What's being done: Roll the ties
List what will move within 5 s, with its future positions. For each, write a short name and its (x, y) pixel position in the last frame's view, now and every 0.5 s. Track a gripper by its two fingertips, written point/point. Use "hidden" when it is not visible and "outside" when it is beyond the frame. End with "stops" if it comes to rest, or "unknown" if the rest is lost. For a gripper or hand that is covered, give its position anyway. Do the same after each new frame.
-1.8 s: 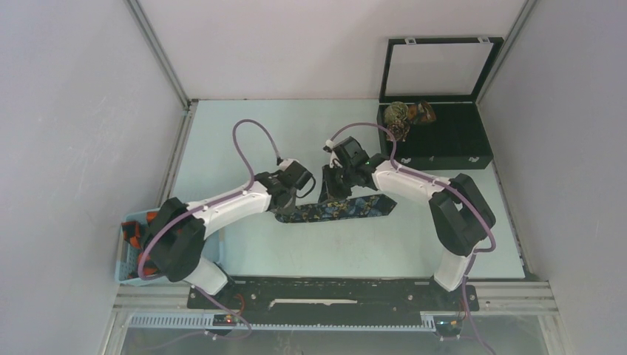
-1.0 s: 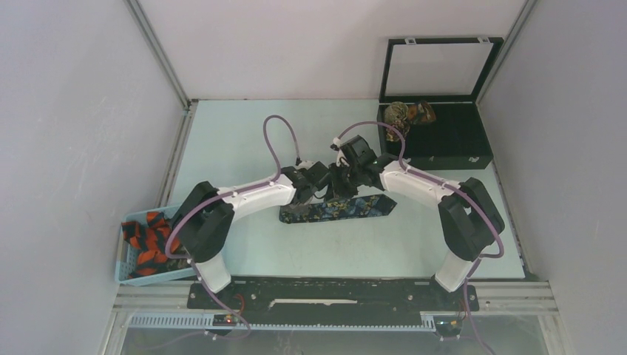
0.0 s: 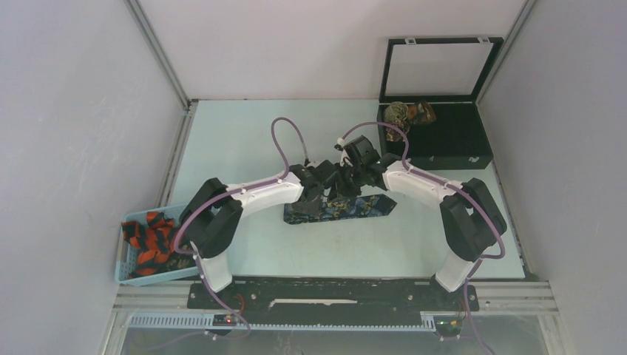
robot's left gripper: (298, 211)/(310, 213) (304, 211)/(312, 212) (303, 211)/(308, 211) (304, 209)/(304, 209) (298, 204)/(303, 204) (274, 207)/(291, 204) (273, 214)/(291, 211) (287, 216)/(299, 213) (296, 213)/(299, 212) (295, 215)/(298, 214) (291, 213)/(294, 212)
robot's right gripper: (329, 200)/(331, 200) (328, 200)/(330, 200) (312, 208)/(318, 208) (307, 210)/(314, 210) (305, 213)/(311, 214) (306, 215)/(311, 216) (307, 215)/(311, 216) (308, 215)/(311, 215) (309, 212)/(313, 213) (325, 197)/(330, 199) (329, 204)/(334, 205)

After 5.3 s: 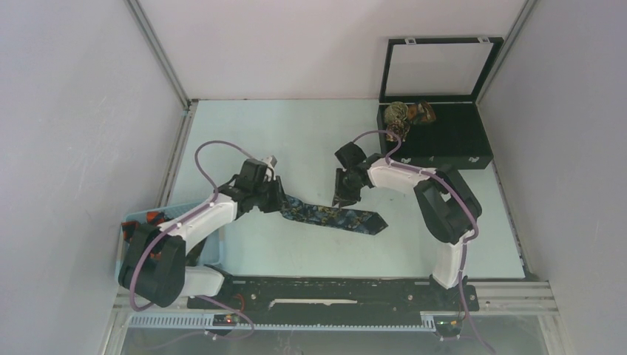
robot's left gripper: (287, 207)/(290, 207) (282, 202)/(286, 202) (288, 201)/(292, 202) (296, 205)/(304, 208) (305, 208)/(317, 212) (301, 203)/(314, 205) (269, 196)/(291, 195) (274, 203)/(294, 202) (286, 208)/(304, 207) (295, 213)/(307, 212) (298, 212)/(304, 212)
robot's right gripper: (334, 204)/(339, 205) (342, 193)/(348, 194) (354, 190)/(360, 191) (359, 188)/(364, 190) (356, 191)/(361, 193) (337, 194)/(343, 195) (318, 202)/(324, 203) (310, 206)/(316, 207) (314, 210)/(319, 211) stops

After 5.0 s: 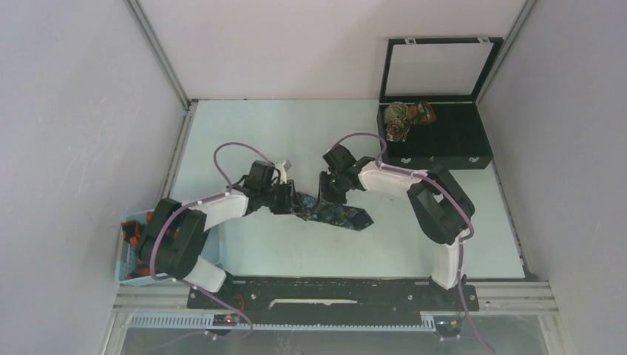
dark blue floral tie: (331, 213) (326, 207) (322, 205) (319, 204) (318, 203) (320, 203) (322, 201) stops
robot's left gripper: (298, 212)/(304, 211) (294, 204)/(301, 205) (292, 199)/(298, 201) (290, 194)/(295, 196) (293, 194)/(299, 198) (303, 200)/(312, 206) (311, 200)/(323, 206) (299, 190)/(317, 196) (277, 192)/(299, 194) (286, 191)/(306, 191) (295, 197)/(314, 197)
robot's right gripper: (317, 208)/(322, 209) (329, 197)/(334, 198) (341, 196)/(346, 197) (352, 195)/(357, 197) (357, 193)/(361, 195) (358, 193)/(363, 194) (357, 192)/(362, 194) (341, 192)/(346, 193) (311, 192)/(316, 193) (316, 195)/(319, 195) (320, 195)/(322, 195)

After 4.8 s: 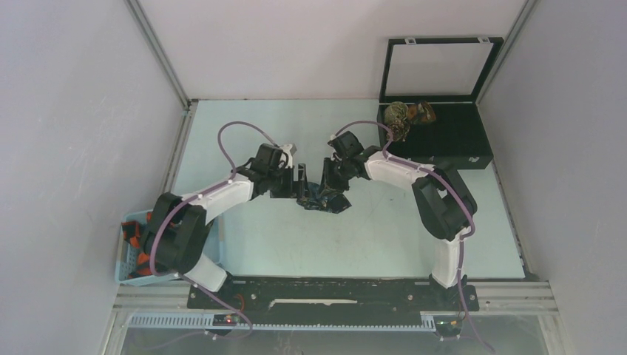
dark blue floral tie: (322, 198) (321, 198) (320, 197) (313, 196) (297, 195) (295, 192) stops
robot's left gripper: (292, 195)/(311, 195) (301, 200)/(317, 199) (309, 199)/(318, 198) (297, 195)/(306, 195) (284, 189)/(294, 192) (284, 185)/(293, 190) (291, 187)/(304, 195) (296, 189)/(312, 198) (301, 185)/(318, 193) (288, 189)/(298, 190) (291, 216)/(292, 216)
robot's right gripper: (319, 194)/(322, 195) (321, 196)/(324, 197) (324, 197)/(326, 197) (337, 193)/(339, 193) (345, 196)/(348, 196) (350, 195)/(353, 195) (354, 195)/(357, 195) (354, 195)/(356, 195) (352, 193)/(355, 193) (330, 165)/(332, 166) (305, 163)/(307, 163)

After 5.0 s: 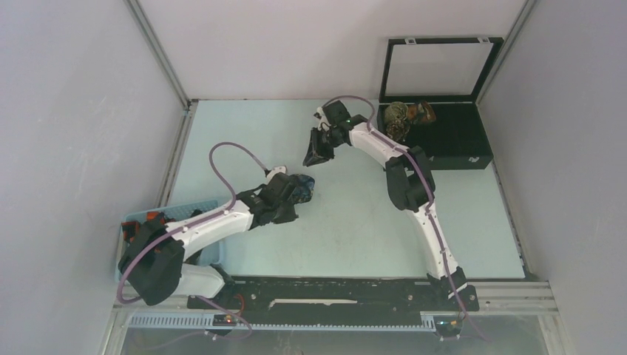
robot's left gripper: (293, 215)/(293, 215) (299, 206)/(299, 206) (302, 199)/(302, 199) (297, 203)/(300, 202) (275, 194)/(297, 189) (274, 189)/(294, 186) (277, 189)/(292, 186) (279, 189)/(291, 187) (280, 190)/(292, 188) (274, 187)/(291, 184) (266, 196)/(283, 192)
robot's right gripper: (305, 165)/(306, 165) (300, 179)/(302, 179) (300, 185)/(301, 185) (298, 184)/(302, 184) (306, 170)/(324, 175) (306, 182)/(324, 188) (298, 190)/(315, 196) (298, 193)/(308, 196) stops

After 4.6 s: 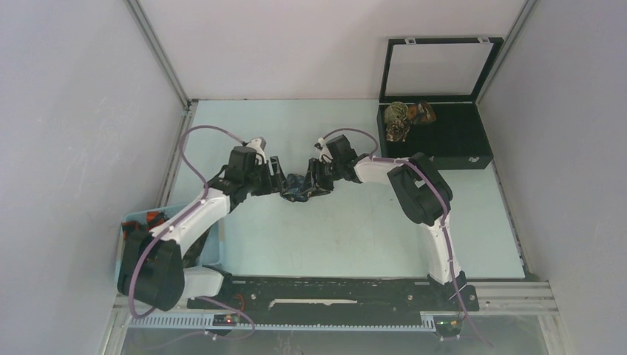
dark blue floral tie: (298, 187) (299, 184) (310, 180) (350, 166) (419, 160) (431, 160) (433, 153) (432, 146) (429, 140) (425, 133) (423, 130)
robot's left gripper: (271, 187)/(288, 184) (265, 198)/(282, 195) (265, 201)/(282, 197) (272, 197)/(287, 193) (278, 198)/(293, 195) stops
robot's right gripper: (299, 194)/(305, 196) (301, 190)/(306, 192) (310, 186)/(316, 188) (351, 173)/(357, 176) (420, 165)/(425, 171) (429, 165)/(435, 171) (429, 155)/(434, 161) (429, 146)/(433, 153) (424, 136)/(429, 142) (418, 134)/(423, 140) (416, 135)/(421, 141)

